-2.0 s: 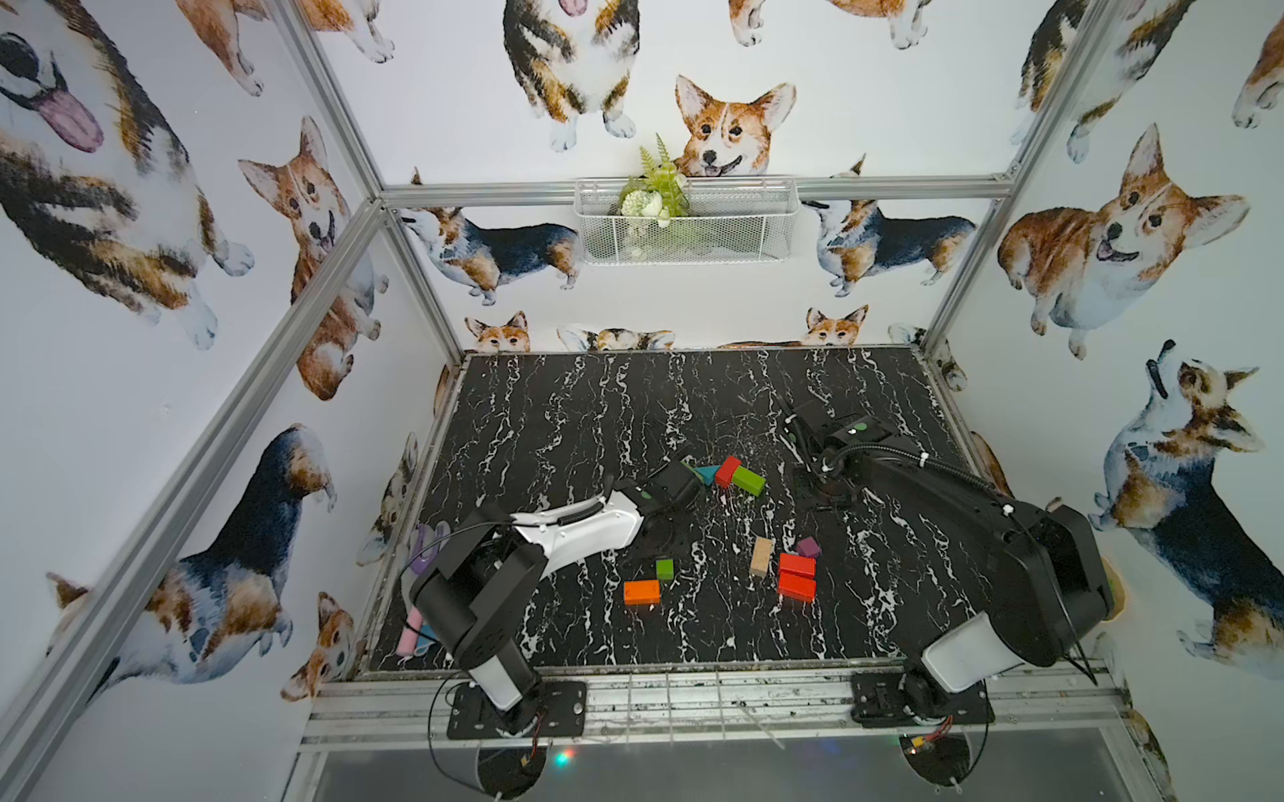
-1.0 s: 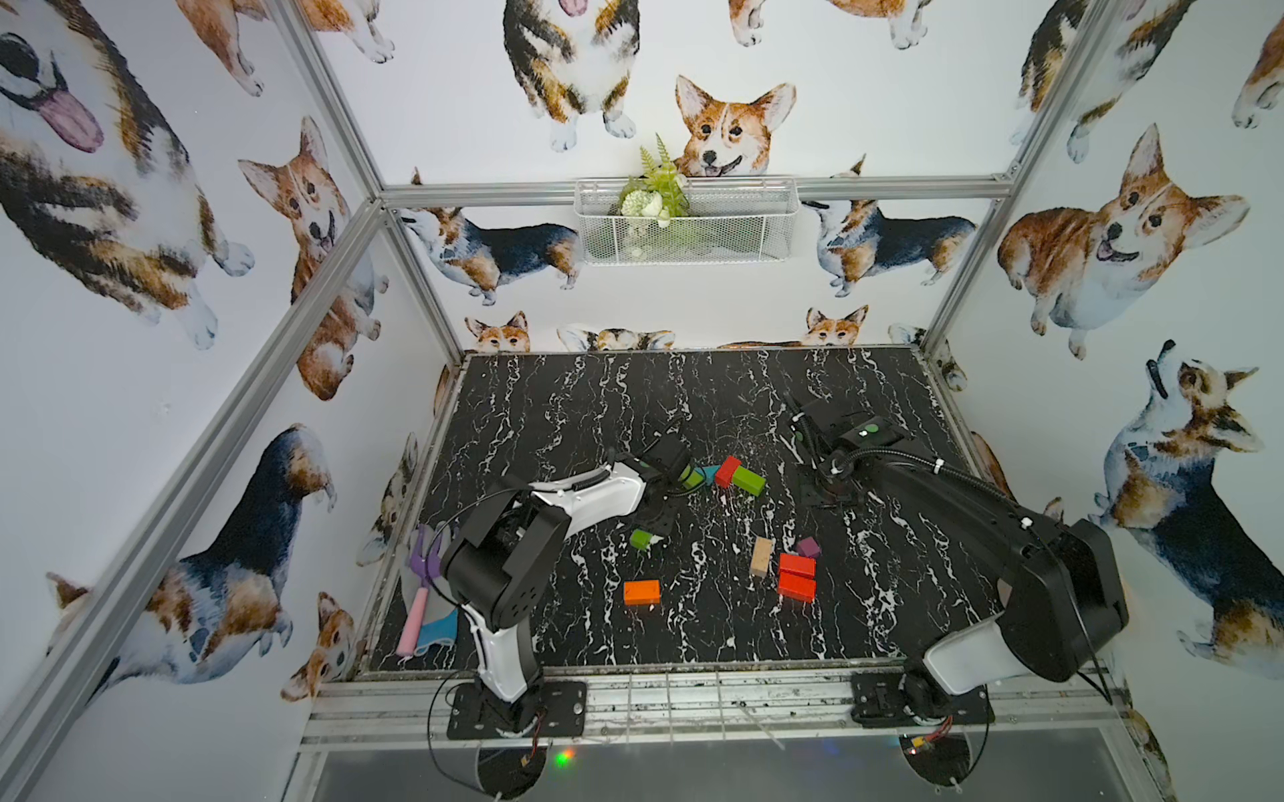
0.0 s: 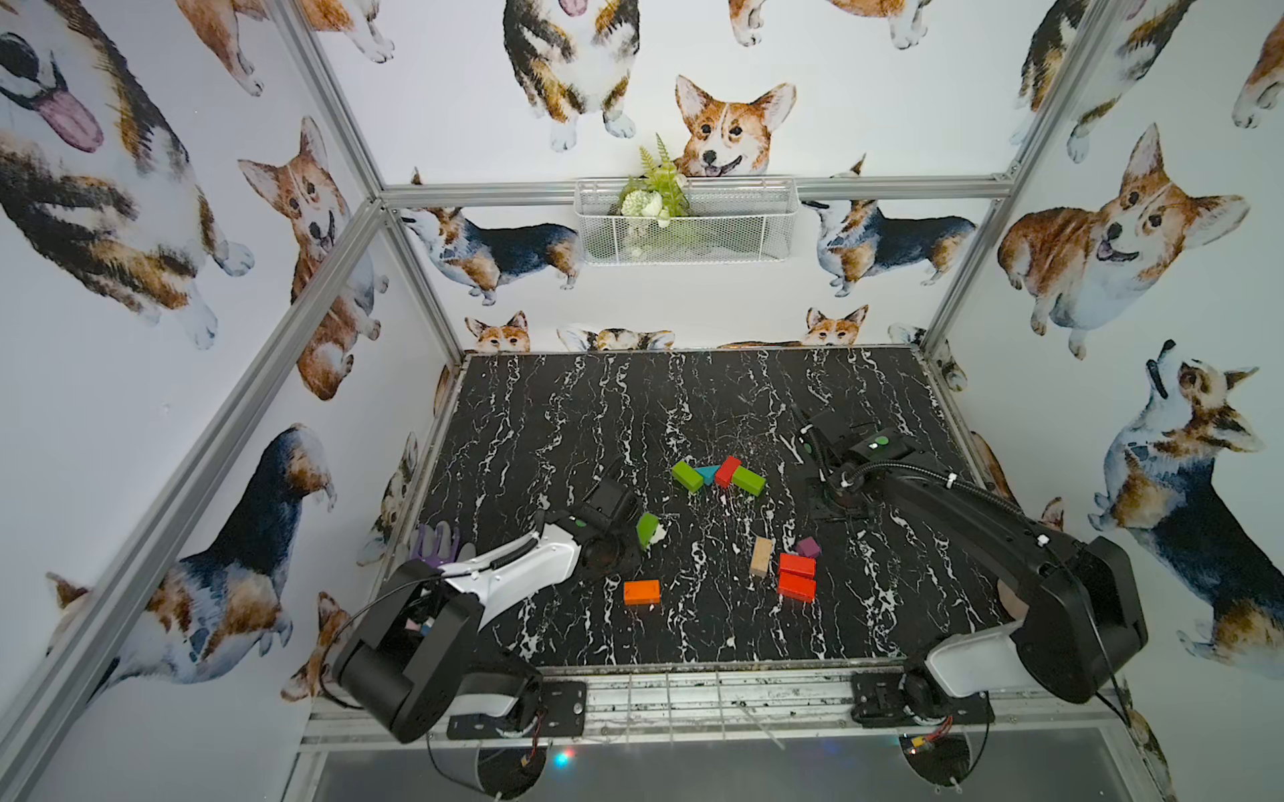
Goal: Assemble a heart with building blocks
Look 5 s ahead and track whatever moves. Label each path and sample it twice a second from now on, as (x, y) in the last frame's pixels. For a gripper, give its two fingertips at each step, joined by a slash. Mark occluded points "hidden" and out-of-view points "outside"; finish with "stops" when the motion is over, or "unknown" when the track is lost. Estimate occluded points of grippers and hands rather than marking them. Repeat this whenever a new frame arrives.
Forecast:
green rectangular block: (646, 529) (653, 518) (660, 507) (664, 502) (668, 497) stops
left gripper: (630, 559)/(640, 545) (638, 547)/(647, 534) (646, 535)/(654, 523) (646, 527)/(654, 517) (648, 519)/(656, 511) (651, 516)/(660, 506) (649, 517)/(657, 507) stops
right gripper: (819, 519)/(809, 495) (819, 520)/(809, 496) (819, 521)/(809, 497) (819, 521)/(809, 497) (819, 521)/(809, 497) (813, 522)/(803, 498) (785, 523)/(775, 499) (757, 524)/(747, 500) (719, 523)/(709, 501) (686, 520)/(677, 500) (674, 517)/(666, 496)

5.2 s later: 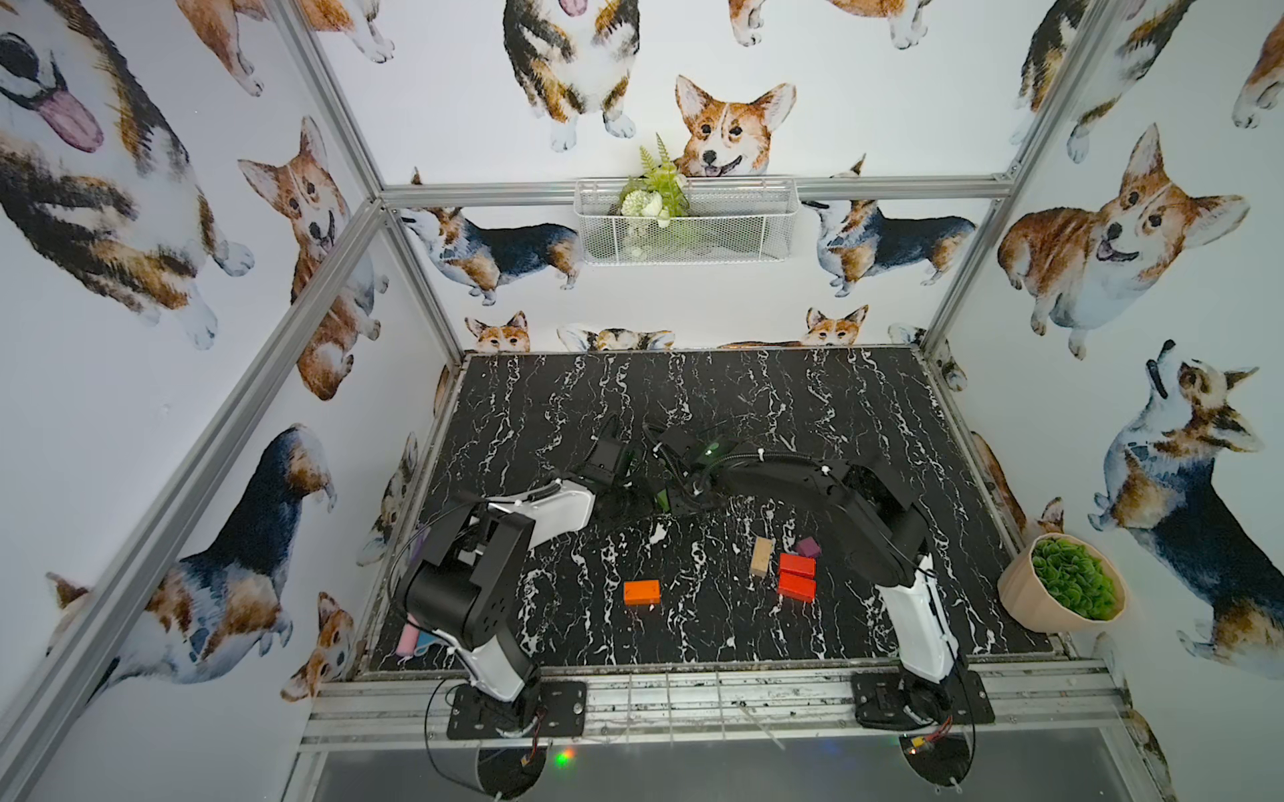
left gripper: (640, 521)/(648, 511) (639, 521)/(647, 511) (638, 521)/(646, 511) (638, 521)/(646, 511) (637, 521)/(645, 511) (636, 540)/(643, 525) (636, 586)/(641, 559) (635, 607)/(638, 573) (632, 592)/(632, 556) (630, 577)/(626, 539) (616, 563)/(610, 527)
right gripper: (672, 515)/(664, 493) (672, 513)/(663, 490) (672, 511)/(661, 487) (672, 509)/(660, 485) (669, 509)/(657, 485) (689, 519)/(677, 494) (743, 544)/(731, 515) (774, 560)/(762, 528) (773, 563)/(762, 531) (772, 565)/(762, 533) (774, 549)/(746, 549)

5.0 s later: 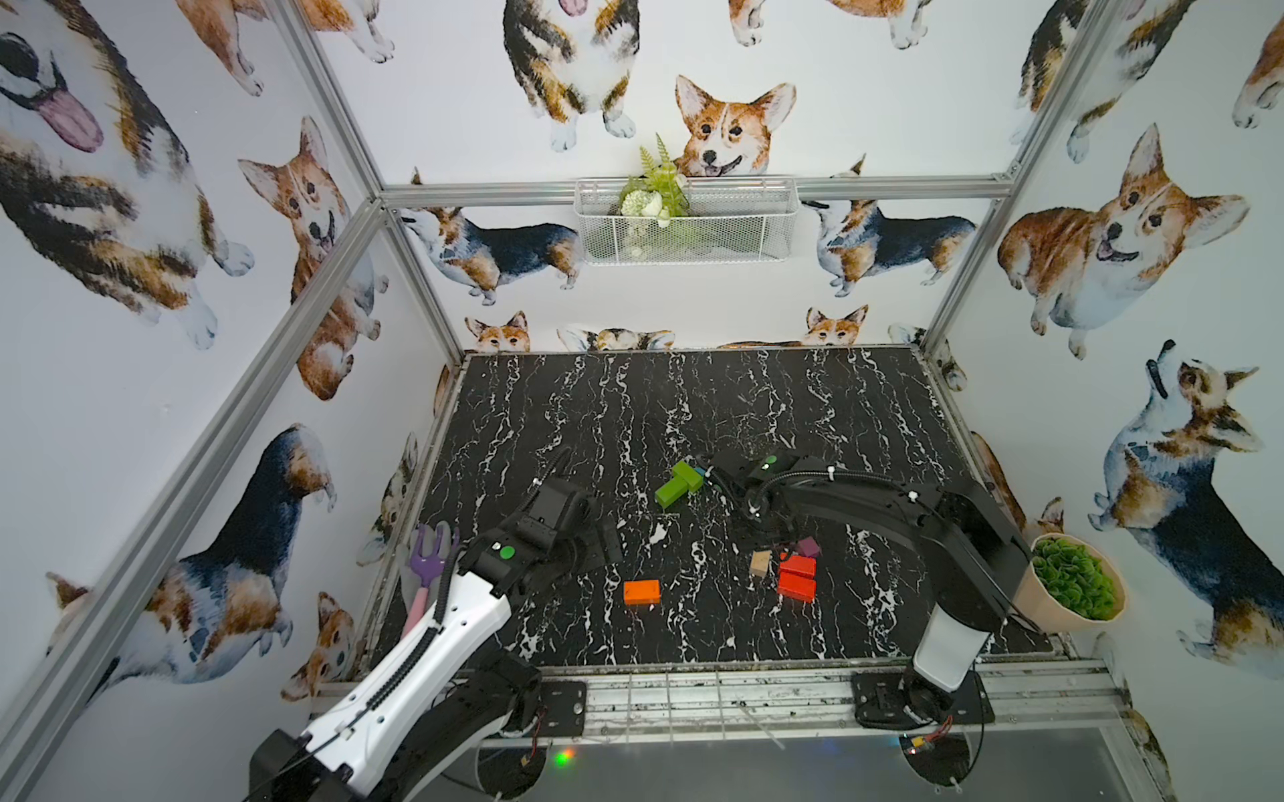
natural wood block: (762, 555) (762, 557) (706, 543) hidden hidden hidden hidden hidden hidden hidden (680, 513)
right gripper: (774, 549)/(746, 549) (774, 555)/(750, 557) (718, 537)/(694, 547) (703, 529)/(679, 539) (699, 524)/(676, 535) (694, 519)/(672, 531) (696, 519)/(674, 531) (692, 519)/(670, 531) (690, 515)/(668, 527) (690, 509)/(668, 521) (774, 543)/(745, 551)

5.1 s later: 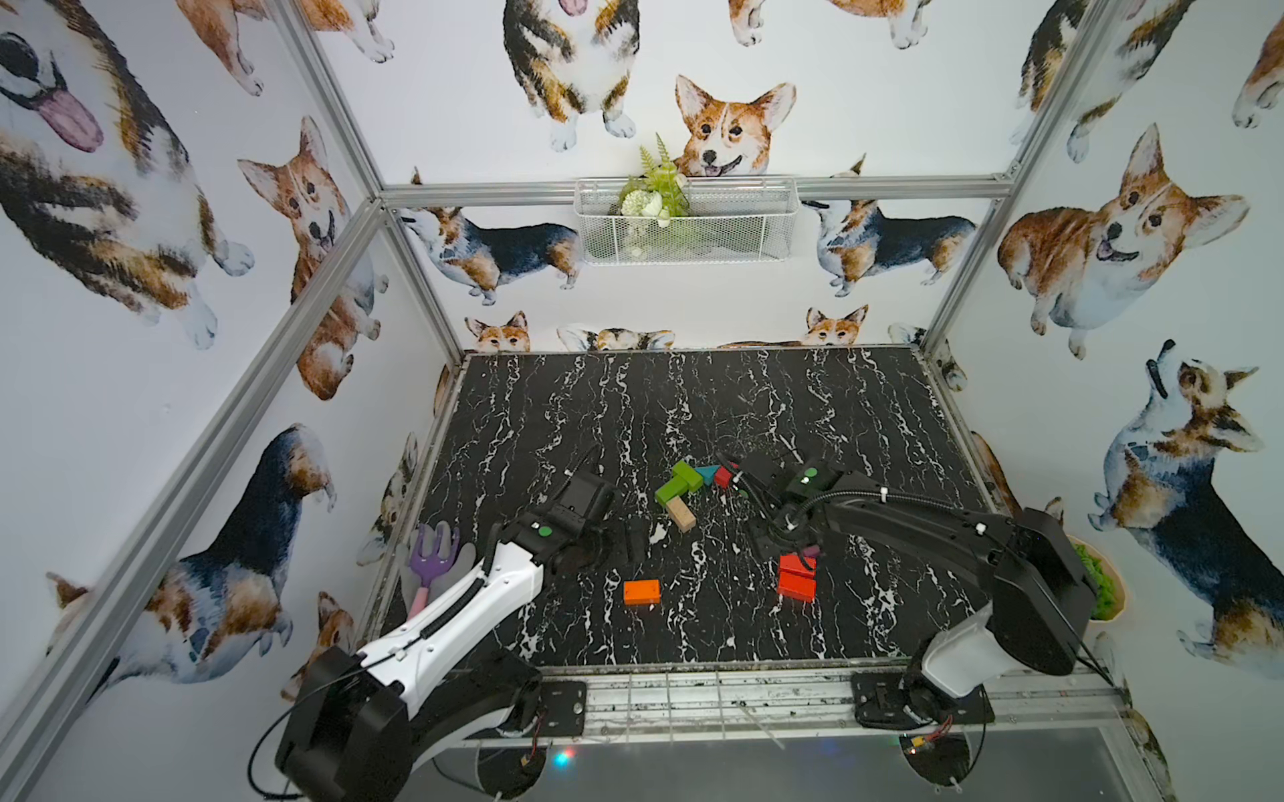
red rectangular block: (796, 565) (796, 565) hidden hidden (756, 563) (756, 563) (758, 563) hidden hidden hidden hidden
left gripper: (640, 565)/(636, 525) (642, 567)/(638, 527) (643, 564)/(640, 524) (648, 563)/(647, 523) (654, 561)/(656, 521) (736, 575)/(764, 549) (750, 582)/(769, 557) (756, 583)/(770, 557) (750, 570)/(768, 551) (728, 523)/(754, 527) (724, 512)/(752, 521)
right gripper: (790, 549)/(760, 557) (810, 561)/(776, 566) (813, 561)/(776, 565) (797, 552)/(761, 557) (772, 539)/(736, 545) (875, 543)/(863, 521) (874, 543)/(861, 521) (868, 543)/(854, 520) stops

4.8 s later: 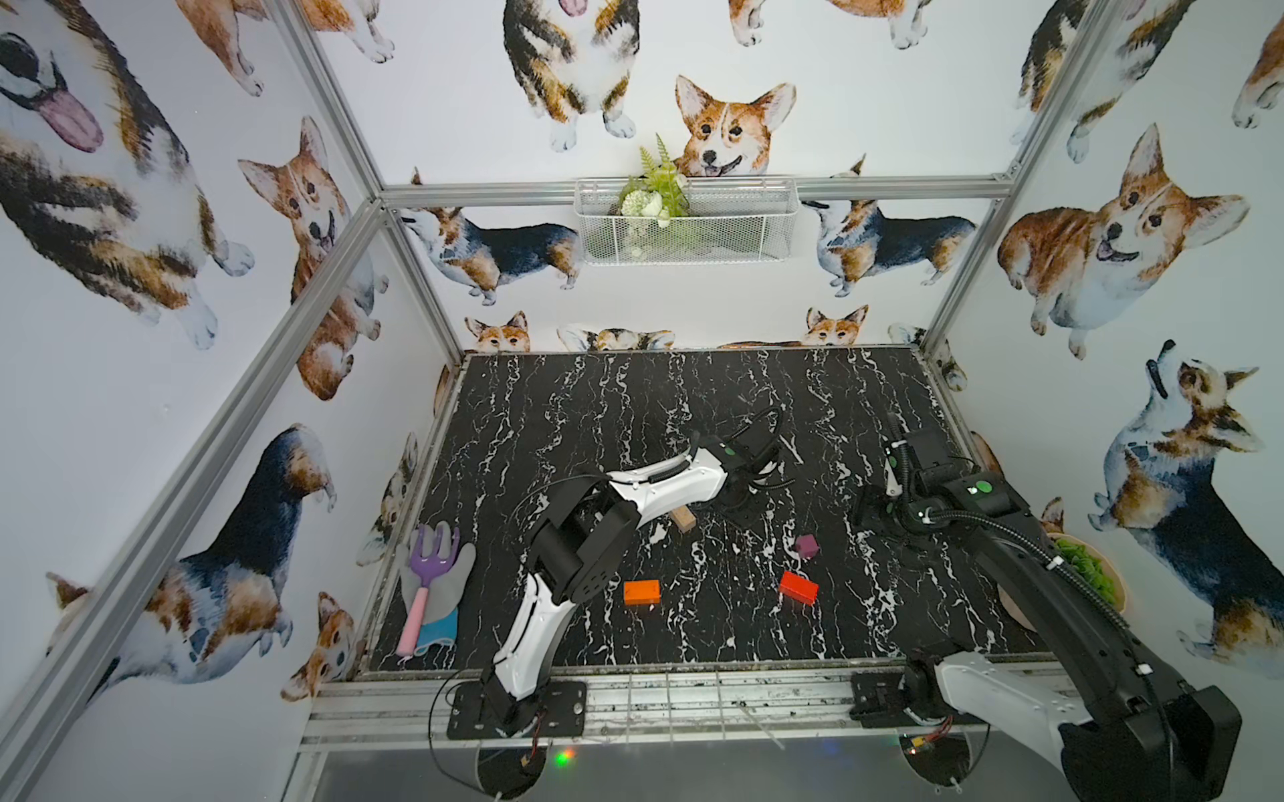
right gripper: (865, 535)/(851, 513) (867, 537)/(853, 515) (869, 539)/(855, 517) (869, 539)/(855, 517) (861, 536)/(847, 515) (850, 532)/(837, 511) stops

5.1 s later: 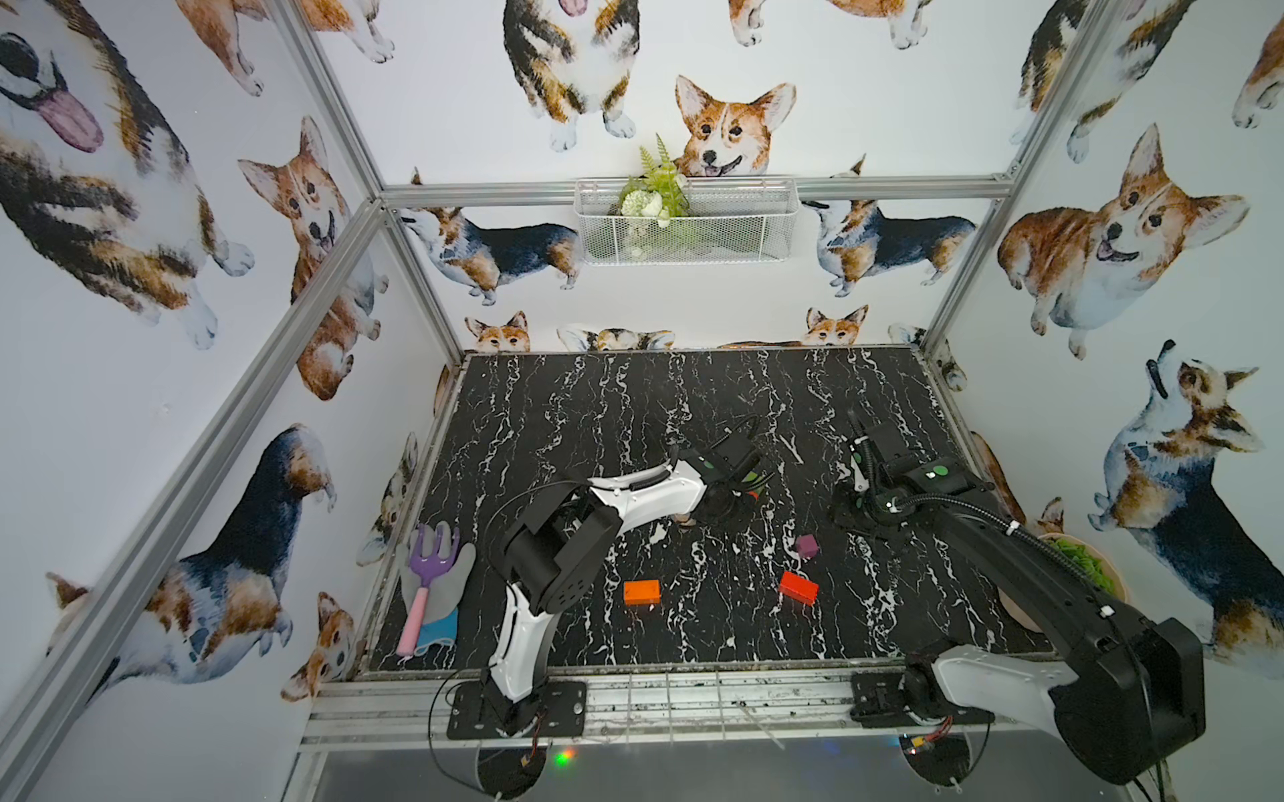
red rectangular block: (799, 587) (799, 587) (799, 587) (797, 592) (793, 601) (736, 571) hidden hidden hidden hidden hidden
left gripper: (722, 529)/(740, 531) (722, 527)/(740, 529) (708, 515)/(734, 517) (655, 512)/(675, 500) (627, 524)/(631, 485) (608, 543)/(606, 497) stops
right gripper: (843, 533)/(831, 513) (847, 535)/(835, 515) (815, 549)/(800, 527) (810, 581)/(786, 576) (809, 593)/(777, 599) (750, 561)/(718, 575) (729, 550)/(701, 567) (726, 545)/(698, 563) (720, 541)/(693, 559) stops

